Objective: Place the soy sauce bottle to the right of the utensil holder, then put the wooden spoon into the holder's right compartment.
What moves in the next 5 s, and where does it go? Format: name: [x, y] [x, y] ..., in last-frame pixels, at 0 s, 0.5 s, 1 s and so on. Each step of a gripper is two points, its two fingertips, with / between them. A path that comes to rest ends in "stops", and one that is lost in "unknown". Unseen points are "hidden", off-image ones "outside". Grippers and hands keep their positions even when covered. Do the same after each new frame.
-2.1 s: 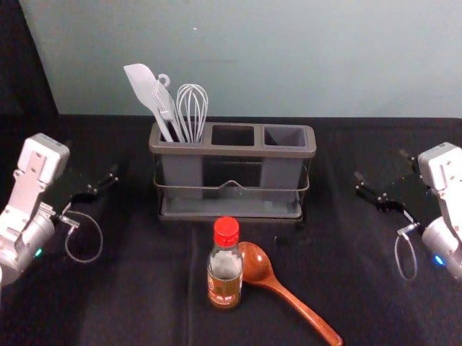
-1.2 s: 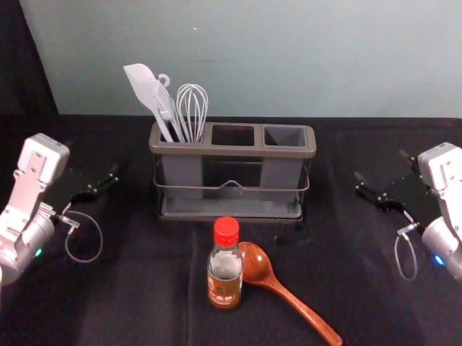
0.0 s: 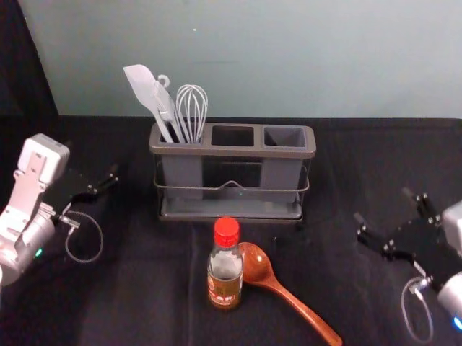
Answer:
soy sauce bottle with red cap: [225, 265] [225, 265] [225, 265] [225, 265] [225, 265] [226, 262] [233, 250] [267, 218] [326, 199] [366, 183] [351, 177]
robot's right gripper: [360, 218]/[405, 193] [325, 243]/[370, 211] [257, 271]/[296, 229] [217, 266]/[253, 222] [204, 259]/[236, 219] [214, 243]/[229, 225] [224, 227]/[239, 210] [265, 187]/[281, 171] [335, 171]/[353, 159] [367, 151]/[384, 143] [344, 132]/[360, 125]

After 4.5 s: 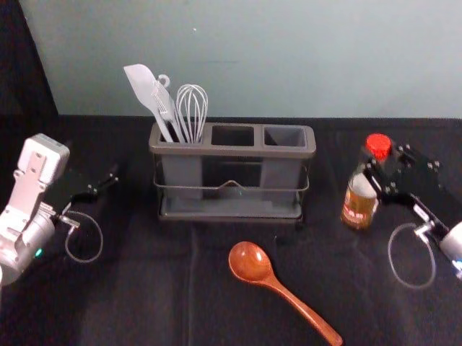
soy sauce bottle with red cap: [366, 183] [351, 177] [335, 170] [328, 169] stops
robot's right gripper: [367, 151]/[384, 143] [344, 132]/[360, 125] [334, 135]/[349, 128] [326, 138]/[348, 128] [337, 120]/[381, 99] [316, 127]/[361, 101] [258, 195]/[296, 166] [238, 231]/[273, 204] [236, 234]/[271, 207] [238, 243]/[272, 215] [238, 257]/[271, 228]

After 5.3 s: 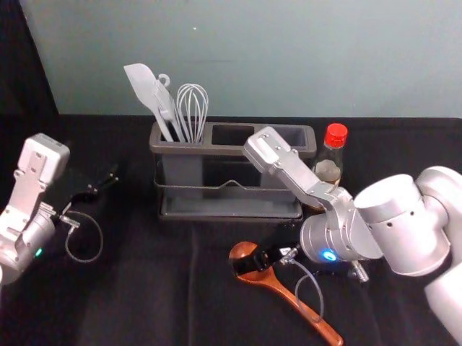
wooden spoon: [280, 289] [280, 289] [280, 289] [280, 289] [280, 289] [283, 280] [296, 244] [305, 207] [305, 198] [306, 185] [304, 120]
robot's right gripper: [235, 265]/[268, 235] [231, 275]/[262, 243] [235, 278]/[266, 244] [233, 282]/[263, 249] [232, 284]/[262, 251] [239, 269]/[266, 242] [258, 222]/[292, 195] [272, 188]/[312, 156] [273, 185]/[313, 153] [274, 172]/[316, 140] [271, 85]/[316, 52]

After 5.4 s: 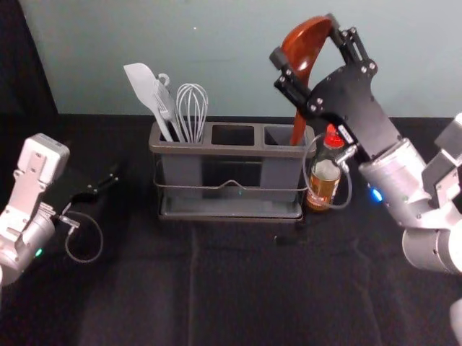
wooden spoon: [303, 68] [301, 65] [287, 108] [285, 124] [285, 129] [273, 145] stops
robot's right gripper: [280, 51]/[327, 20] [279, 48]/[322, 22] [266, 88]/[305, 64] [267, 103]/[304, 80] [267, 107]/[304, 84] [269, 70]/[320, 37] [295, 33]/outside [369, 26]/outside [389, 93]/[440, 77] [375, 133]/[419, 121] [363, 139]/[405, 123]

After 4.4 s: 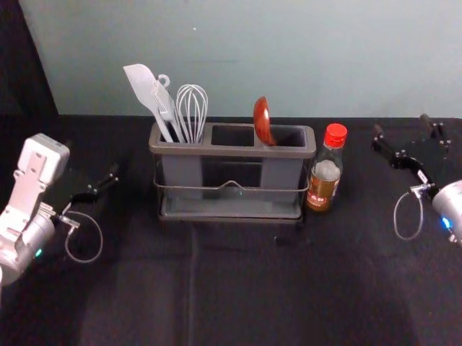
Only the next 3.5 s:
robot's right gripper: [378, 131]/[423, 120] [364, 138]/[406, 122] stops

